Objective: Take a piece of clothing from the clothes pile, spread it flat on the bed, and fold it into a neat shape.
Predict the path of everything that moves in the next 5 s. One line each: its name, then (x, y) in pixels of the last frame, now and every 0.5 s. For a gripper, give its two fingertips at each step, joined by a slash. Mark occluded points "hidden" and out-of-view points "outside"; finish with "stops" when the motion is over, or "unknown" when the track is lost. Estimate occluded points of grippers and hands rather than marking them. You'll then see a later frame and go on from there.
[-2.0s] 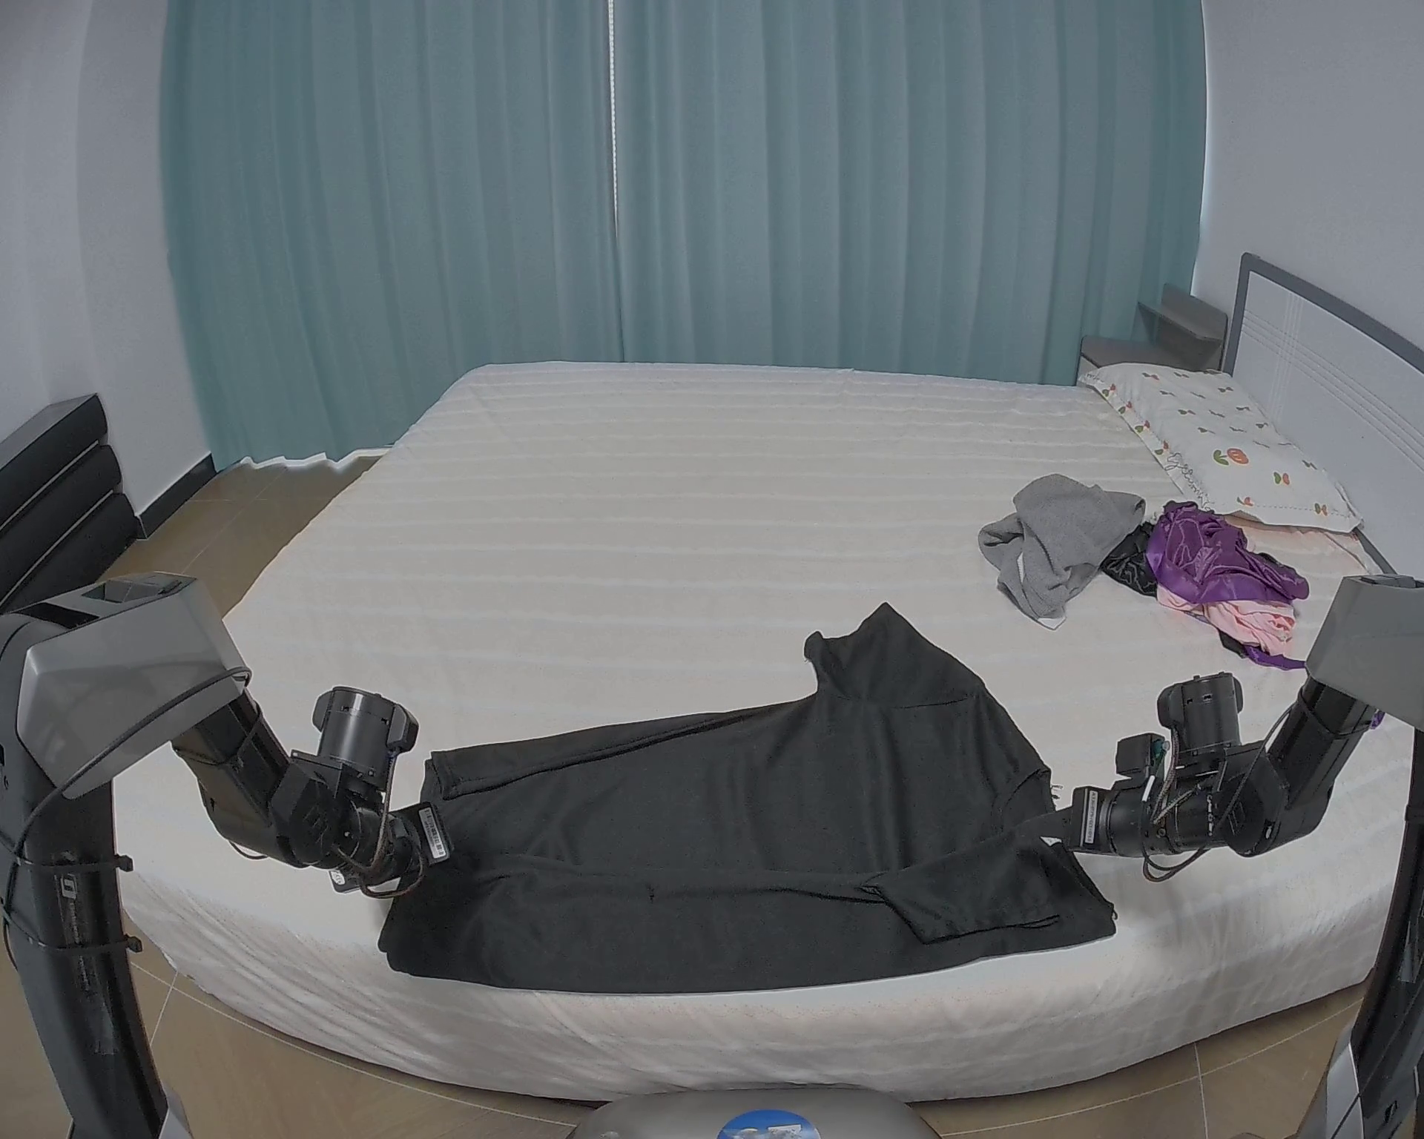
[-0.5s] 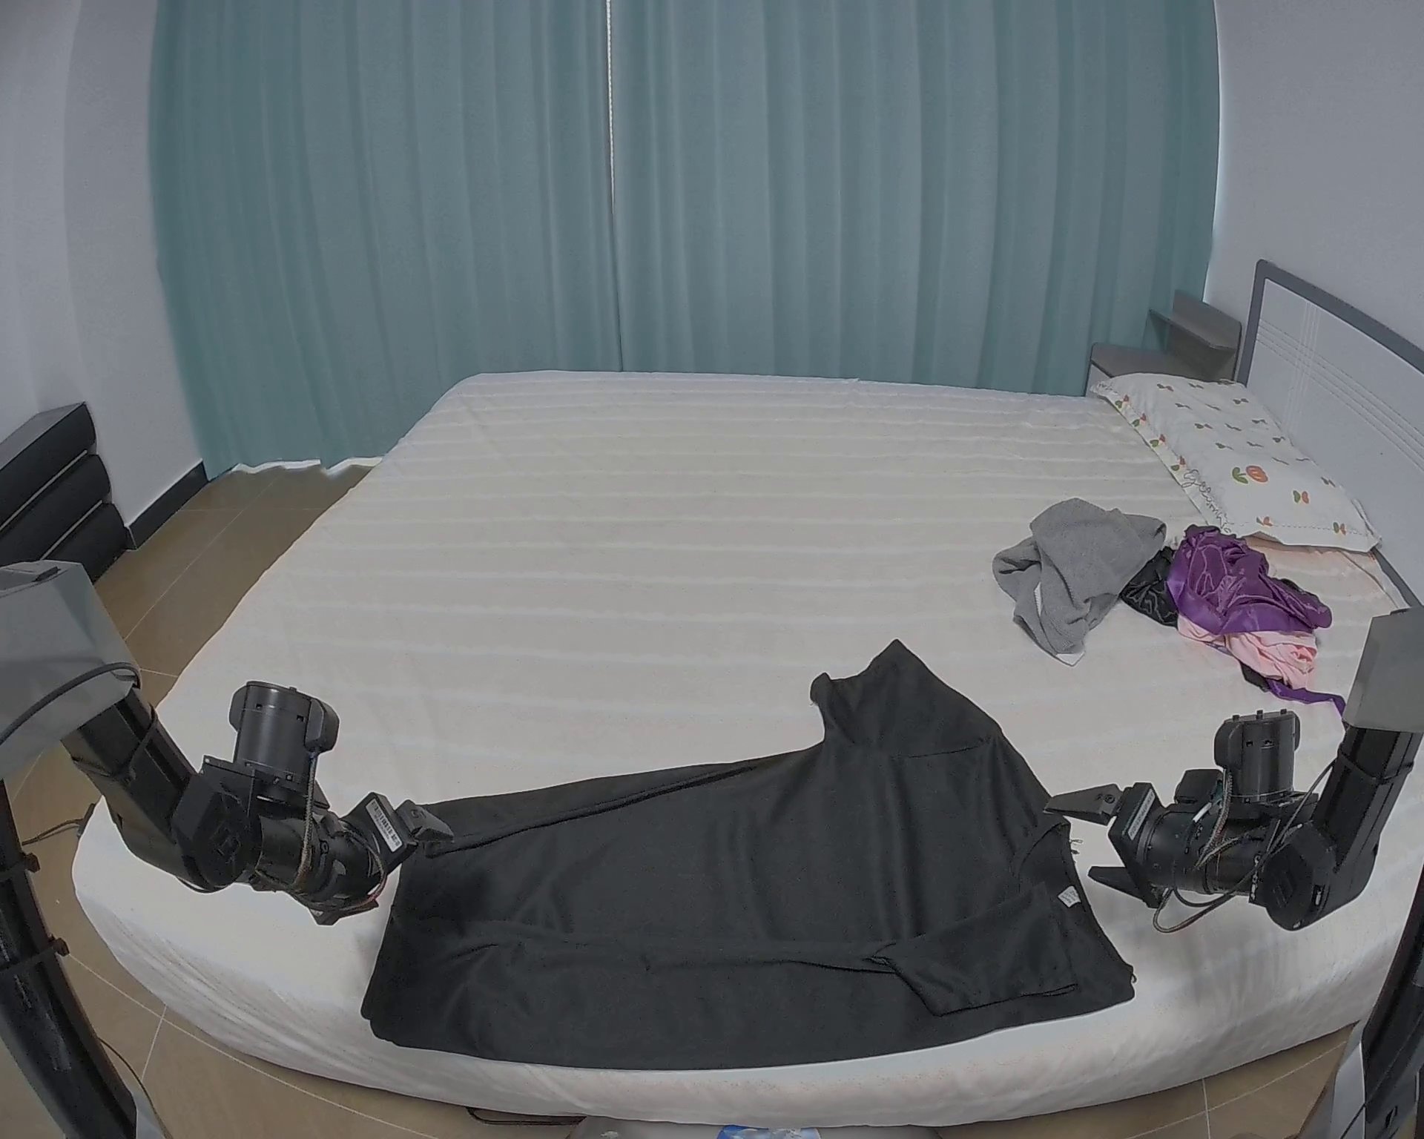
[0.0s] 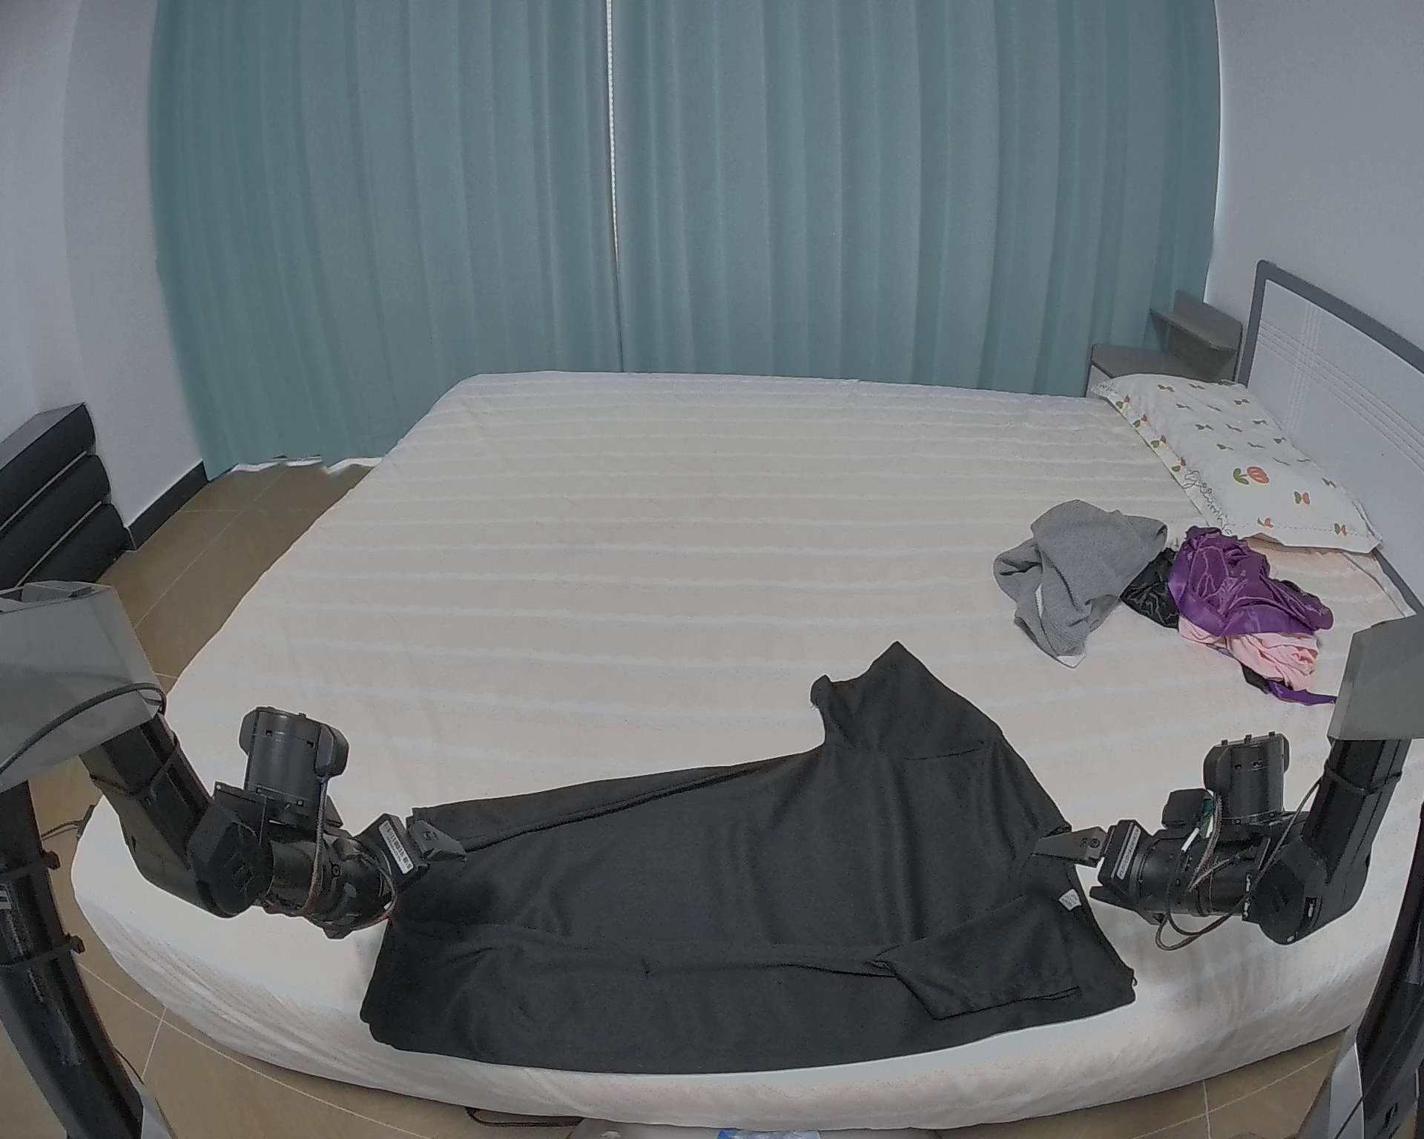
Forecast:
robot's left gripper: (386, 913)/(459, 857) (391, 933)/(470, 893) (413, 917)/(418, 914) (399, 923)/(404, 920) (397, 923)/(402, 920) (397, 925)/(402, 922) (397, 925)/(402, 923) (395, 927)/(400, 924) (382, 935)/(386, 932) (363, 943)/(369, 940) (351, 956)/(356, 954)
robot's right gripper: (1040, 849)/(1094, 891) (1038, 862)/(1093, 904) (1039, 860)/(1094, 902) (1028, 850)/(1087, 880) (1006, 873)/(1072, 882) (981, 898)/(1050, 900) (994, 901)/(1057, 903) (1041, 901)/(1044, 901) (1076, 906)/(1080, 906) (1106, 915)/(1110, 915) (1123, 945)/(1127, 945)

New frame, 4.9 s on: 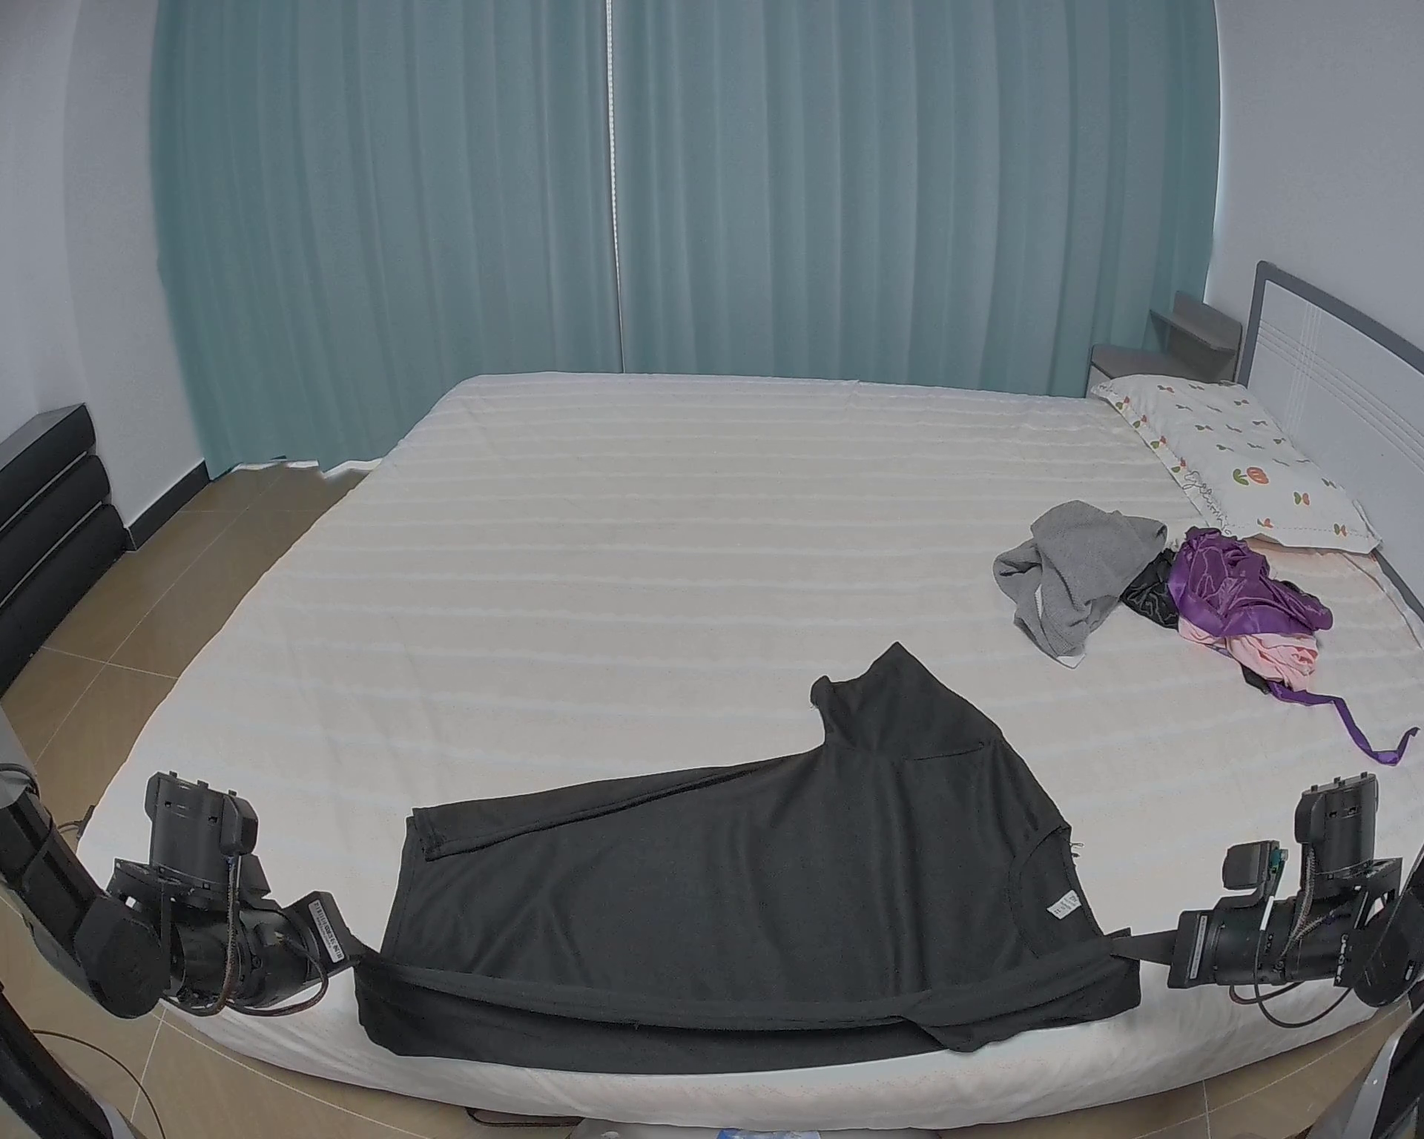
robot's left gripper: (353, 953)/(358, 950) (337, 956)/(343, 954) (334, 993)/(339, 991) (350, 946)/(356, 944) (359, 922)/(365, 920) (377, 930)/(383, 928) (387, 939)/(394, 936) (330, 907)/(410, 864) (378, 836)/(459, 790) (435, 854)/(517, 813) (443, 762)/(501, 695)
robot's right gripper: (1116, 945)/(1119, 945) (1147, 936)/(1150, 936) (1159, 981)/(1162, 980) (1148, 944)/(1152, 944) (1112, 895)/(1115, 895) (1068, 881)/(1072, 882) (1044, 886)/(1053, 887) (1018, 841)/(1078, 871) (1023, 788)/(1068, 846) (1012, 803)/(1055, 861) (1009, 807)/(1052, 863)

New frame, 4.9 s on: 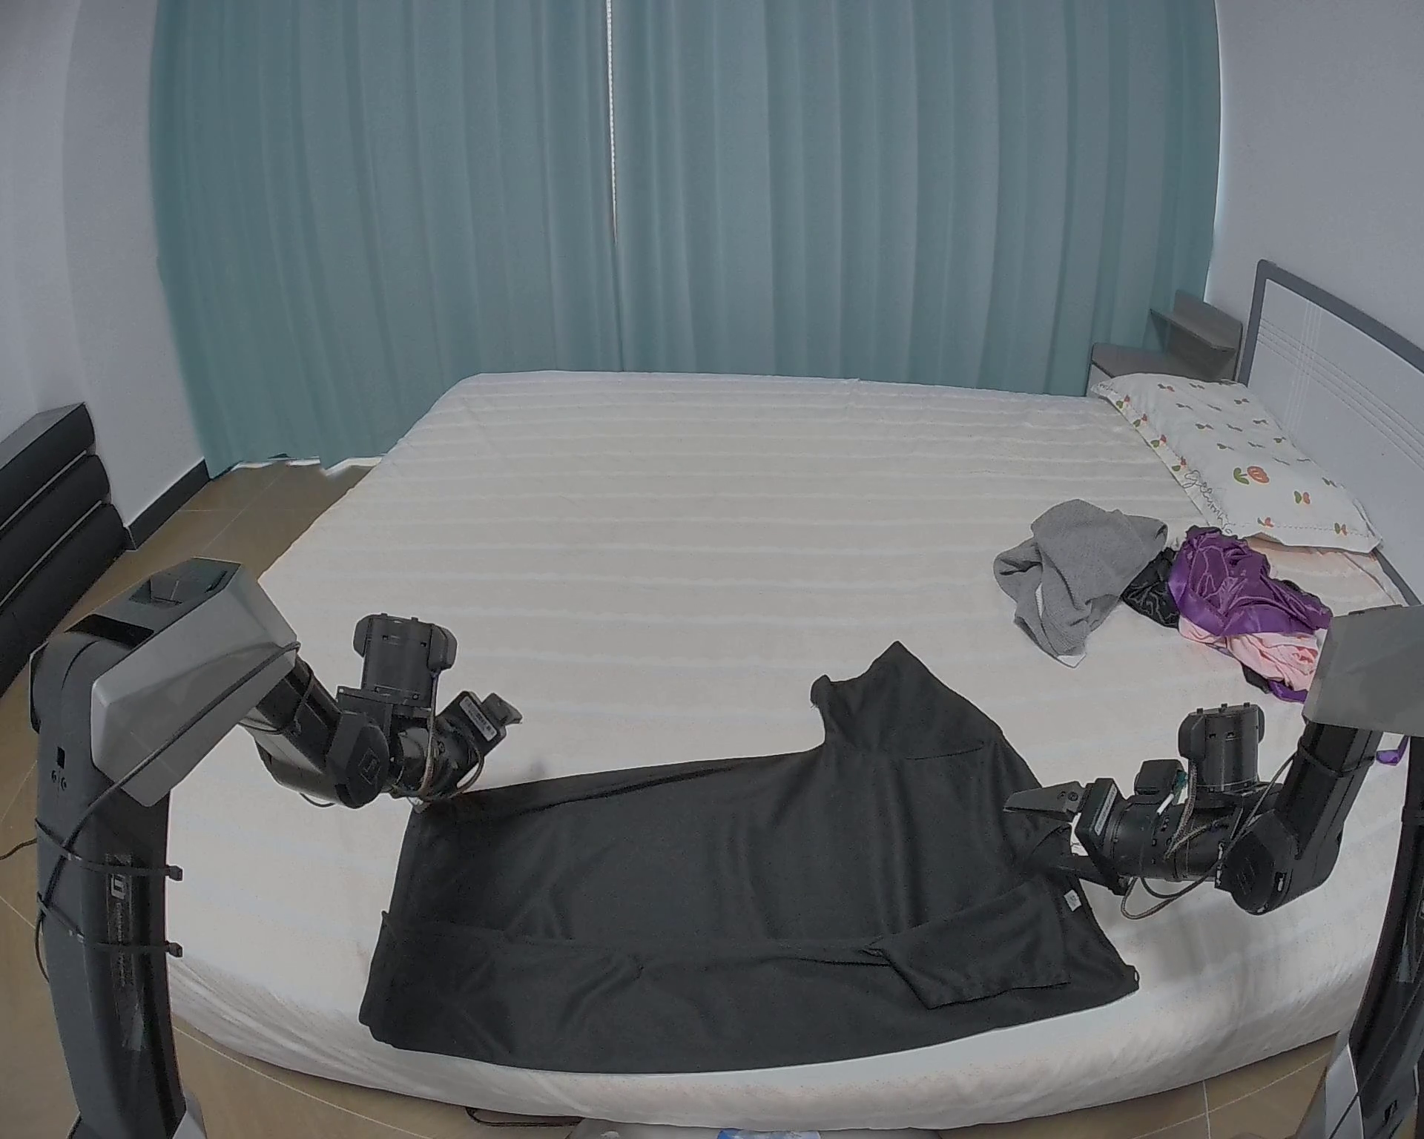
robot's left gripper: (447, 782)/(511, 719) (412, 746)/(456, 672) (442, 730)/(488, 658) (427, 752)/(478, 681) (416, 735)/(470, 669) (428, 739)/(487, 703) (426, 754)/(483, 721) (439, 741)/(443, 738) stops
robot's right gripper: (1010, 805)/(1053, 861) (1008, 813)/(1051, 868) (1008, 815)/(1051, 870) (1008, 816)/(1052, 871) (1007, 817)/(1051, 872) (1005, 818)/(1049, 873) (1005, 819)/(1049, 873) (1005, 820)/(1049, 874) (998, 798)/(1045, 852) (960, 696)/(1023, 738) (927, 660)/(990, 697)

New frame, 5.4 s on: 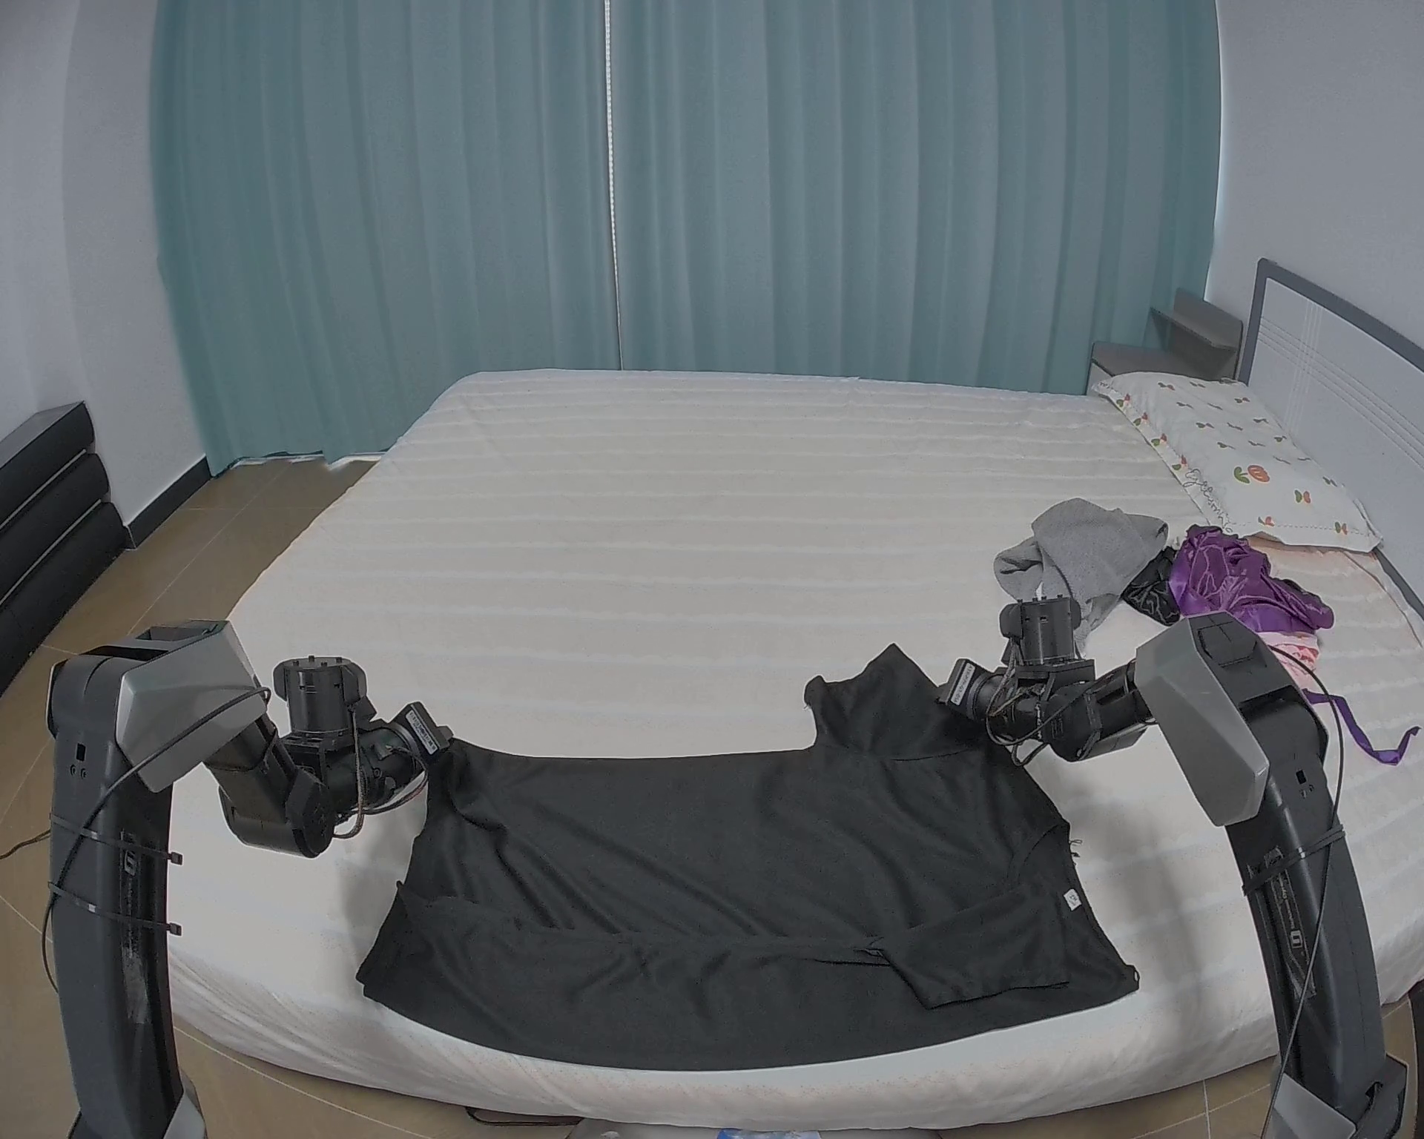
robot's left gripper: (445, 738)/(449, 735) (445, 736)/(449, 733) (441, 736)/(446, 732) (430, 768)/(490, 723) (444, 737)/(450, 733) (430, 725)/(433, 723) (418, 710)/(421, 707) (403, 706)/(406, 703) (403, 710)/(406, 707) (390, 719)/(393, 716) (375, 748)/(378, 744)
robot's right gripper: (943, 694)/(963, 705) (977, 678)/(981, 680) (988, 667)/(991, 670) (986, 668)/(989, 670) (988, 666)/(992, 669) (1010, 661)/(1014, 663) (1017, 653)/(1020, 655) (1010, 659)/(1013, 662) (997, 649)/(1000, 652) (1020, 676)/(1023, 678) (1048, 714)/(1051, 716)

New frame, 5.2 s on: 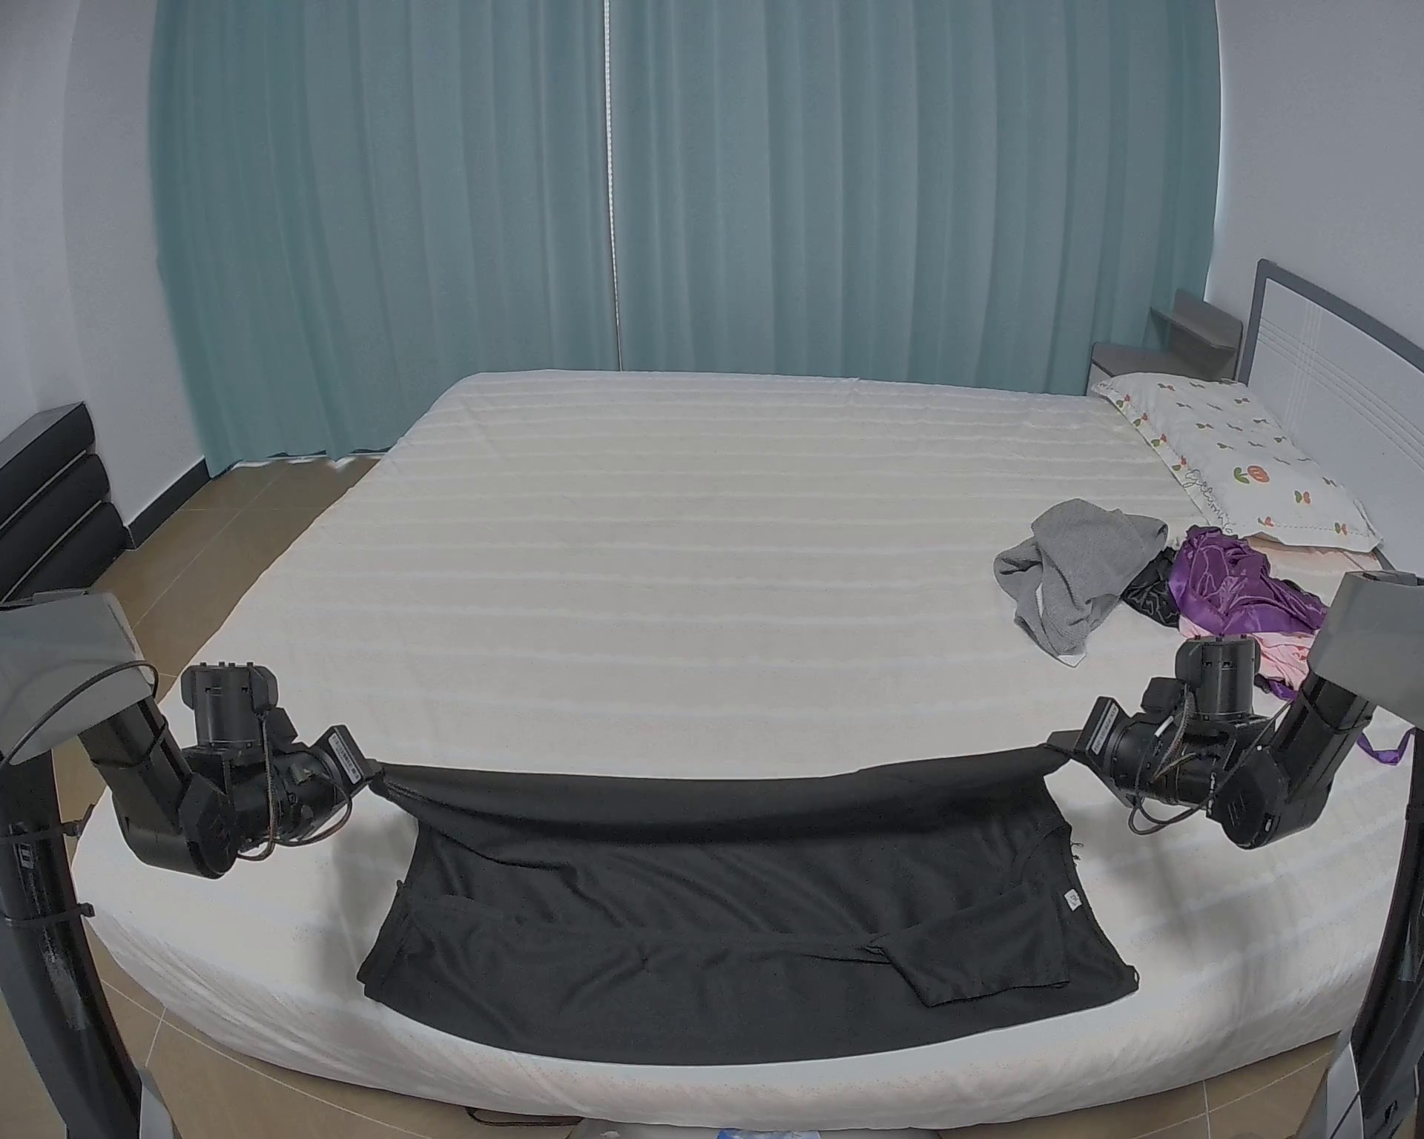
robot's left gripper: (373, 771)/(376, 768) (378, 843)/(382, 840) (356, 881)/(413, 847) (360, 816)/(424, 767) (397, 808)/(458, 771) (407, 789)/(411, 786) (403, 787)/(407, 783) (404, 791)/(407, 788) (402, 795)/(411, 787) (359, 847)/(419, 786) (338, 908)/(396, 845)
robot's right gripper: (1054, 741)/(1056, 744) (1054, 825)/(1057, 827) (1023, 842)/(1066, 861) (1016, 776)/(1073, 814) (1027, 781)/(1083, 825) (1030, 789)/(1089, 831) (1024, 785)/(1083, 827) (1054, 809)/(1057, 811) (1051, 798)/(1068, 810) (1050, 788)/(1106, 838) (1071, 829)/(1119, 882)

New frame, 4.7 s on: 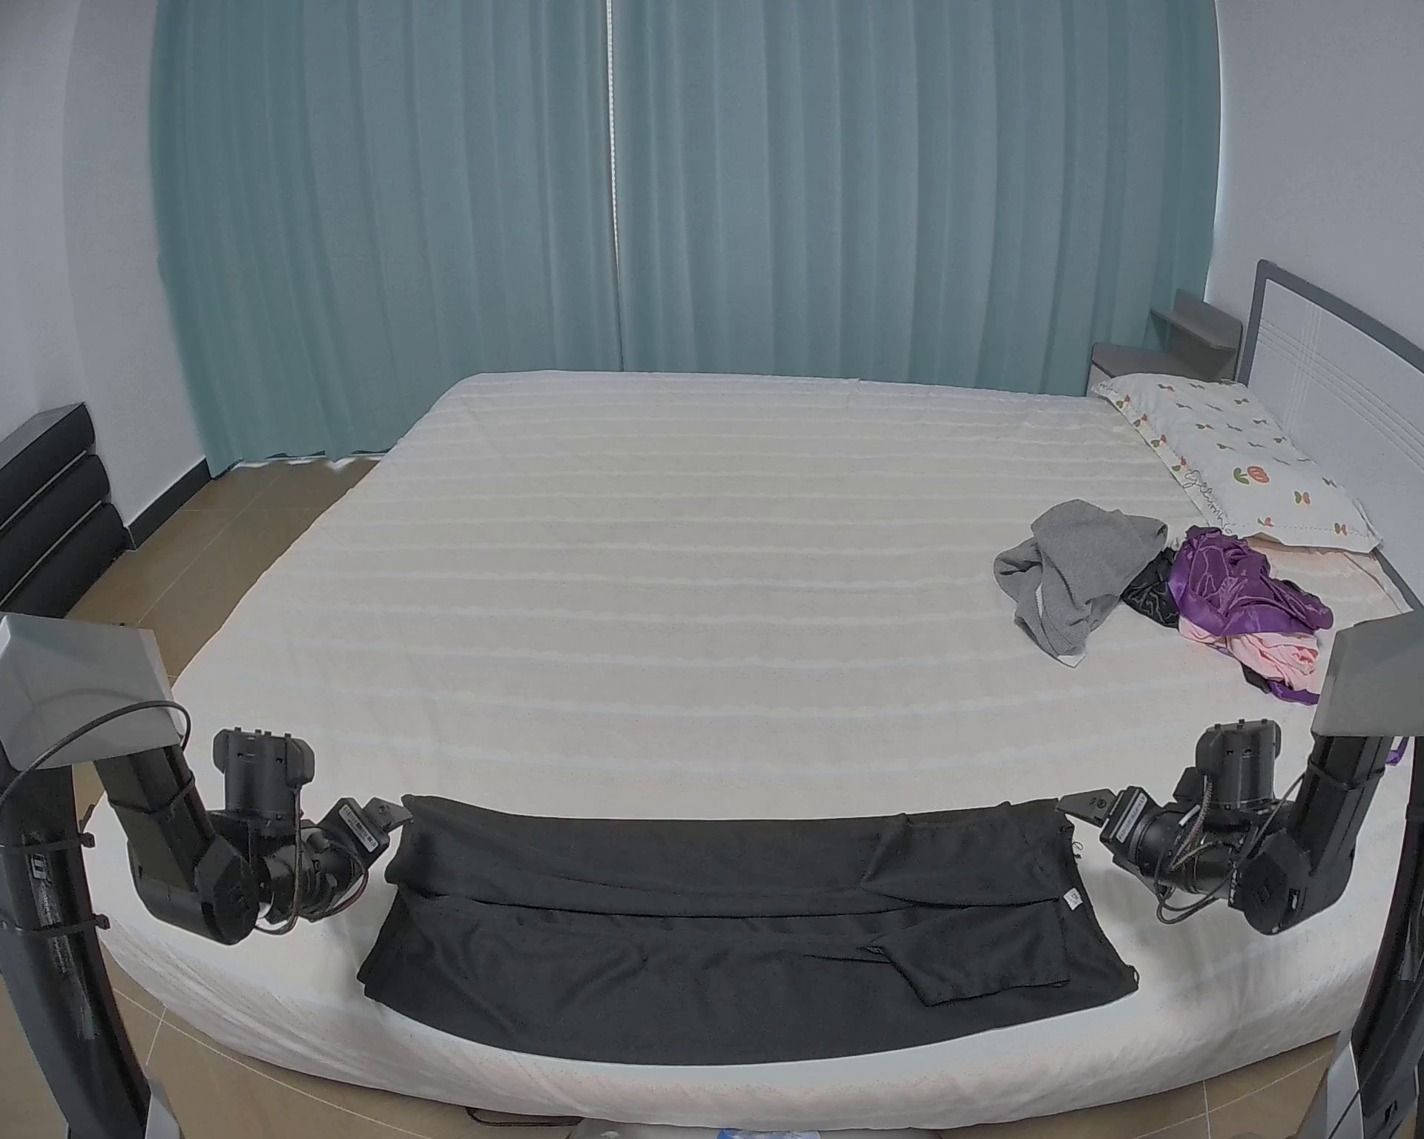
black T-shirt: (743, 928) (743, 901) (743, 894) (725, 898) (714, 901) stops
robot's left gripper: (346, 881)/(406, 818) (341, 930)/(400, 867) (352, 938)/(413, 876) (362, 940)/(424, 878) (331, 962)/(400, 907) (338, 954)/(389, 914) (341, 962)/(345, 959) (333, 970)/(337, 967) (337, 968)/(341, 965) (339, 968)/(343, 966) (337, 956)/(341, 953)
robot's right gripper: (1063, 806)/(1116, 857) (1075, 849)/(1122, 903) (1071, 861)/(1119, 913) (1070, 859)/(1118, 911) (1063, 877)/(1113, 927) (1062, 884)/(1114, 930) (1057, 903)/(1114, 941) (1053, 920)/(1116, 953) (1027, 952)/(1099, 977) (1068, 953)/(1073, 955) (1084, 944)/(1089, 945)

